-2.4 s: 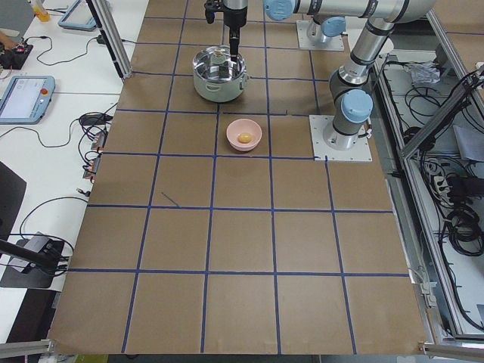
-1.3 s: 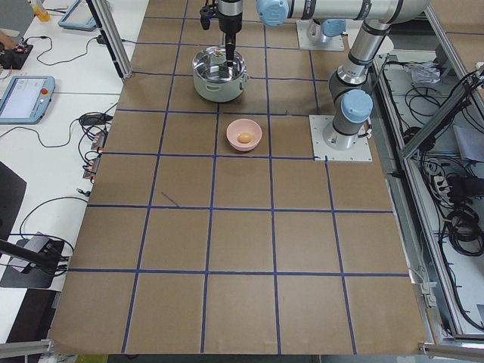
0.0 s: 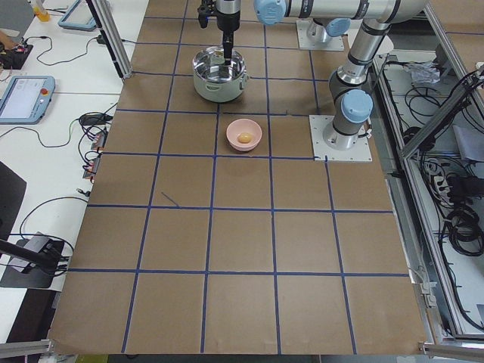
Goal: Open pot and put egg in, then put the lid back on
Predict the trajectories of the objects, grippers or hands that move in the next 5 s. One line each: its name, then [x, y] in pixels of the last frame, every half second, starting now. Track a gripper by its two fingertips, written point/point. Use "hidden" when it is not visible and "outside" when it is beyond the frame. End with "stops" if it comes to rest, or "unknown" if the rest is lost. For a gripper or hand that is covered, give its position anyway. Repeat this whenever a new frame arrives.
glass pot lid: [219, 61] [219, 61] [219, 61] [219, 61] [219, 61] [219, 61] [219, 61] [217, 55] [210, 39] [210, 26] [214, 15]
robot's left gripper: [229, 65]/[229, 49] [229, 80]/[229, 64] [239, 112]/[236, 94] [242, 128]/[239, 110] [244, 138]/[242, 120] [246, 139]/[244, 122] [246, 143]/[244, 127] stops
robot's right gripper: [206, 15]/[209, 5] [202, 47]/[206, 36] [207, 61]/[210, 49] [213, 59]/[216, 48] [214, 60]/[217, 50] [215, 61]/[218, 52] [216, 61]/[218, 54] [216, 60]/[218, 54] [207, 43]/[209, 37] outside outside

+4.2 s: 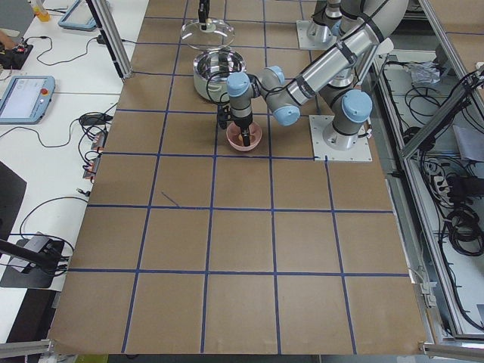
glass pot lid: [207, 34] [211, 22] [215, 11] [218, 1] [218, 0] [217, 0] [216, 0] hidden hidden hidden hidden
brown egg: [244, 138] [244, 138] [244, 138] [244, 138] [244, 138] [244, 138] [241, 135] [230, 122] [224, 104] [222, 81] hidden
robot's left gripper: [248, 146]/[246, 130] [249, 145]/[247, 129] [249, 145]/[246, 129] [248, 145]/[247, 131] [249, 145]/[247, 132] [249, 144]/[247, 135] [248, 143]/[247, 135] [237, 136]/[236, 128] [222, 98]/[221, 90] [221, 77]/[221, 70] [223, 76]/[223, 69]
robot's right gripper: [205, 27]/[207, 21] outside outside outside outside outside outside outside outside stops

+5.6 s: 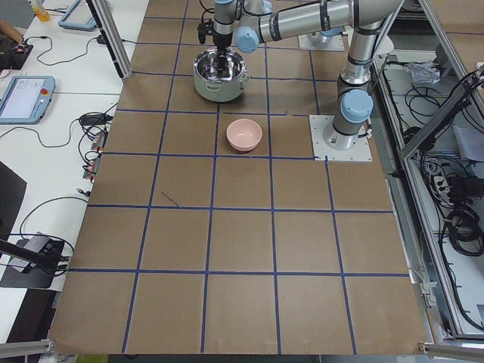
glass pot lid: hidden hidden hidden [206, 31] [209, 41] [211, 52] [214, 61] [216, 62] stops
robot's left gripper: [221, 73]/[221, 58] [231, 75]/[230, 59] [238, 60]/[236, 44] [238, 61]/[237, 45] [234, 63]/[234, 47] [233, 61]/[233, 45] [234, 63]/[234, 47] stops
robot's right gripper: outside outside outside [207, 20]/[208, 14] [205, 48]/[207, 42] [208, 56]/[209, 50] [212, 58]/[213, 52] [217, 57]/[217, 51] stops

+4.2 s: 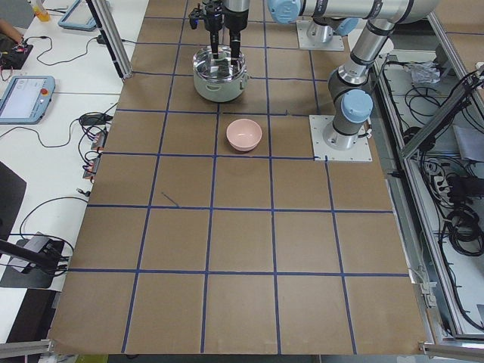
robot's right gripper: [217, 58]/[217, 52] [217, 59]/[218, 53] [217, 60]/[218, 54] [217, 61]/[218, 55] [218, 62]/[218, 56] [218, 64]/[219, 54] [215, 51]/[217, 41] [222, 6]/outside outside outside outside

